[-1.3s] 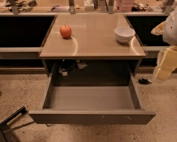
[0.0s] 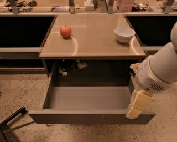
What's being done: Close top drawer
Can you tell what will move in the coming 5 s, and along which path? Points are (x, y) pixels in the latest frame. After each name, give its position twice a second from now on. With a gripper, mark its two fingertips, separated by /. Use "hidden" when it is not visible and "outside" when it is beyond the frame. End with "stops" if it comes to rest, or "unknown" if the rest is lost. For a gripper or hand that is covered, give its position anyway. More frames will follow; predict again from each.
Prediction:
gray drawer: (92, 94) (92, 94) (92, 94) (92, 94) (92, 94) (92, 94) (92, 94) (92, 91) (92, 88) (92, 86) (92, 83)
robot gripper with yellow fingers: (131, 117)/(131, 67) (133, 130)/(131, 81) (136, 141)/(131, 96) (128, 141)/(122, 107) (126, 141)/(119, 113) (122, 141)/(116, 117) (115, 141)/(111, 120) (109, 141)/(105, 117) (103, 141)/(101, 113) (102, 141)/(101, 108) (100, 134)/(99, 100)

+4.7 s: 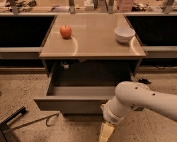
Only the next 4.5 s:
gray drawer: (92, 85) (92, 81) (92, 78) (92, 75) (92, 74) (92, 73) (92, 72) stops
robot gripper with yellow fingers: (102, 141)/(101, 106) (99, 131)/(98, 96) (97, 120)/(96, 87) (95, 112)/(95, 80) (96, 108)/(97, 78) (96, 105)/(98, 77) (97, 98)/(101, 70) (97, 100)/(100, 71) (96, 104)/(99, 75) (95, 102)/(98, 75)

